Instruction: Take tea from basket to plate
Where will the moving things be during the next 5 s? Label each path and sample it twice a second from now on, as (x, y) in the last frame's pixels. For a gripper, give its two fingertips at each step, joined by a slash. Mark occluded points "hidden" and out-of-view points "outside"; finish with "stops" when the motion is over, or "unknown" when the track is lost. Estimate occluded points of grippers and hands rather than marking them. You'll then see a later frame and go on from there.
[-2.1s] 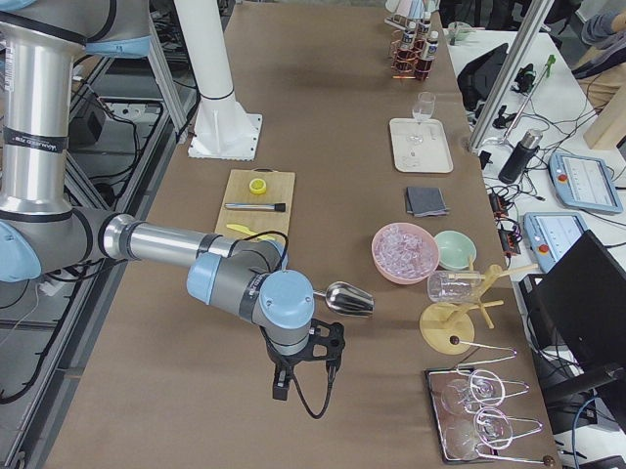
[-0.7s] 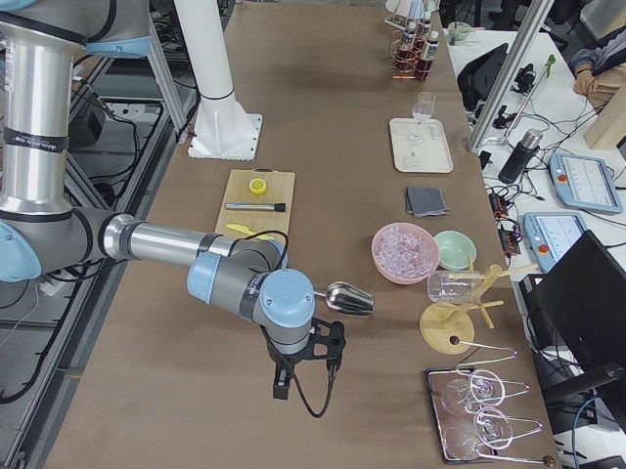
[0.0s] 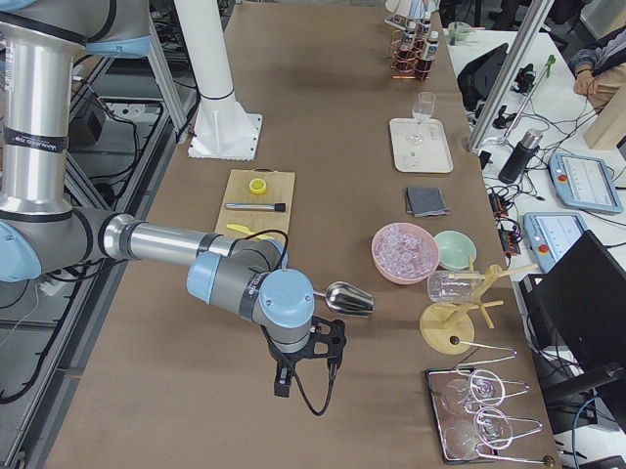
robot's left gripper: outside outside outside outside outside outside outside outside outside outside/(381, 1) outside

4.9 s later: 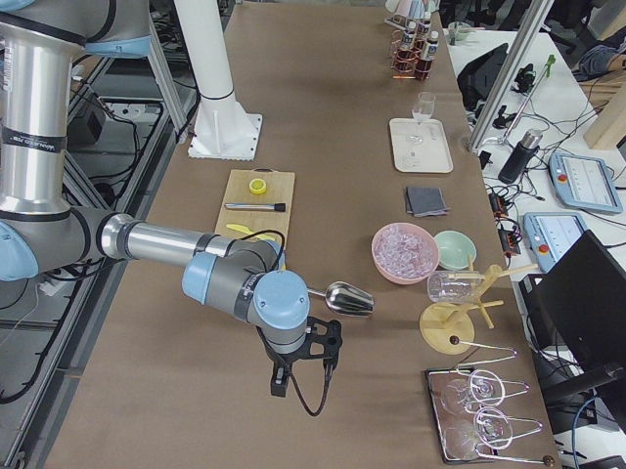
tea bottle: (426, 56) (426, 56) (426, 56) (426, 56) (426, 54) (426, 53) (425, 42) (401, 45) (384, 62) (368, 82) (361, 93)
copper wire basket: (412, 53) (412, 53) (412, 53) (412, 53) (410, 51) (408, 49) (407, 39) (385, 40) (368, 56) (353, 75) (342, 90)
tea bottle: (406, 47) (406, 47) (406, 47) (406, 47) (404, 45) (402, 44) (400, 33) (377, 32) (360, 49) (345, 69) (335, 83)
tea bottle: (421, 37) (421, 37) (421, 37) (420, 37) (418, 36) (415, 34) (414, 24) (392, 24) (377, 39) (363, 58) (351, 70)
robot's left gripper: outside outside outside outside/(412, 2) (427, 1)/(415, 4) outside/(420, 1) outside outside (386, 0)/(380, 1) (367, 24)/(362, 24) (352, 34)/(346, 34)
robot's right gripper: (290, 344)/(283, 385) (291, 344)/(283, 384) (291, 343)/(284, 384) (291, 343)/(284, 384) (291, 343)/(284, 384) (291, 343)/(284, 384) (291, 343)/(284, 384) (291, 343)/(284, 384) (291, 343)/(284, 384) (292, 339)/(284, 380) (270, 341)/(259, 381)

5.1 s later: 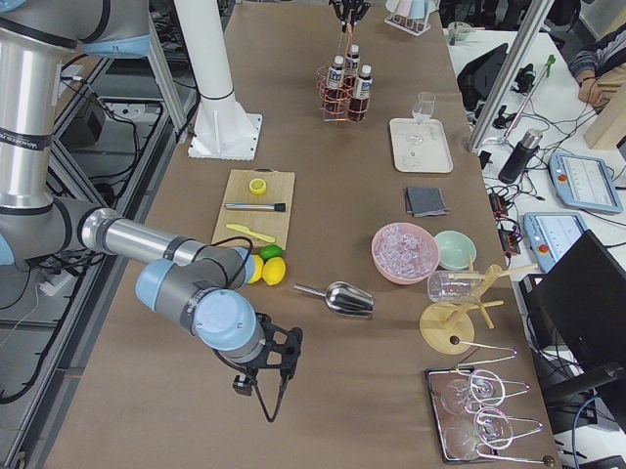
tea bottle: (360, 94) (353, 103) (347, 112) (352, 120) (350, 122) (347, 123) (345, 124) (346, 124) (346, 124) (349, 120) (356, 115)
copper wire basket: (340, 92) (335, 99) (330, 107) (334, 114) stops
tea bottle: (334, 84) (327, 92) (321, 101) (325, 109) hidden hidden (323, 113) stops
tea bottle: (349, 71) (344, 79) (341, 86) (344, 95) stops
robot's left gripper: (350, 35)/(345, 35) (343, 44)/(338, 44) (340, 52)/(334, 52) (344, 62)/(339, 61) (344, 67)/(339, 66) stops
robot's right gripper: (265, 338)/(254, 378) (269, 305)/(261, 343) (313, 256)/(311, 287) (331, 205)/(329, 231) (338, 166)/(330, 189) (339, 128)/(330, 148) (346, 102)/(334, 119) (359, 93)/(346, 107) (359, 95)/(348, 108) (355, 100)/(350, 106) (361, 91)/(356, 96)

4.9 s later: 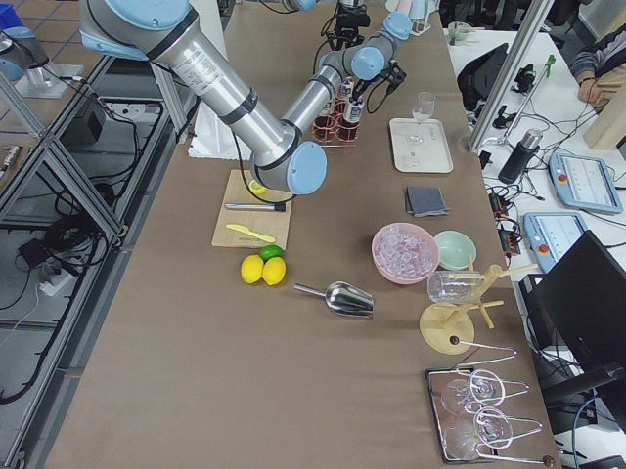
tea bottle: (351, 116) (381, 106) (407, 100) (413, 115) (420, 131) (424, 139) stops
copper wire basket: (335, 117) (335, 116) (335, 112) (339, 92) (342, 71) (347, 55) (352, 42) (366, 42) (382, 43) (391, 44) (393, 46)
tea bottle: (325, 113) hidden hidden hidden hidden (339, 44) (345, 33) (359, 33) (374, 36) (384, 38) (386, 40)
tea bottle: (343, 99) hidden hidden hidden hidden (355, 35) (361, 24) (375, 25) (390, 29) (399, 31) (401, 33)
robot's left gripper: (345, 67)/(339, 66) (345, 66)/(339, 66) (345, 60)/(339, 60) (352, 39)/(346, 39) (354, 15)/(349, 15) outside outside outside outside outside outside
robot's right gripper: (359, 94)/(354, 100) (377, 68)/(371, 74) (415, 71)/(412, 79) (428, 99)/(426, 107) (425, 110)/(425, 118) (426, 117)/(427, 124) (425, 111)/(426, 119) (430, 97)/(434, 115) (430, 115)/(437, 135) (407, 166)/(412, 191) (364, 230)/(362, 258)

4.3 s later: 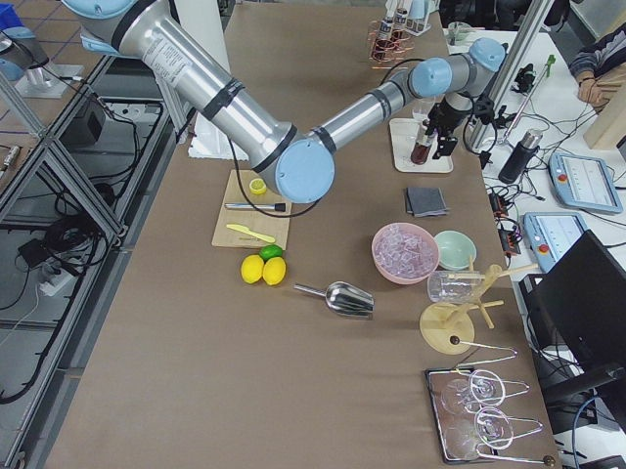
robot's left gripper: outside outside outside outside outside/(390, 3) outside outside outside outside outside outside
robot's right gripper: (426, 139)/(433, 161) (380, 197)/(381, 224) (354, 262)/(350, 293) (338, 279)/(330, 312) (338, 268)/(330, 302) (335, 267)/(326, 302) (327, 272)/(314, 308) (323, 274)/(312, 307) (323, 282)/(314, 313) (331, 307)/(325, 340) (332, 305)/(325, 340)

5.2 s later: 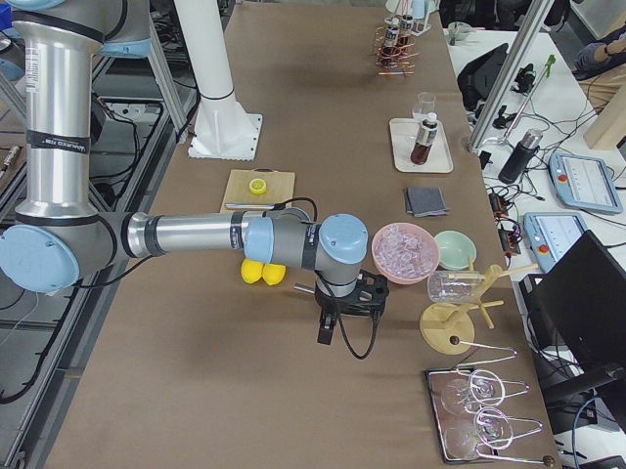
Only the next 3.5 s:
robot's right gripper: (332, 304)/(325, 338) (329, 305)/(324, 340) (328, 306)/(325, 342) (327, 307)/(323, 342) (326, 308)/(322, 344) (323, 317)/(318, 353) (322, 322)/(317, 358) (323, 323)/(318, 359)

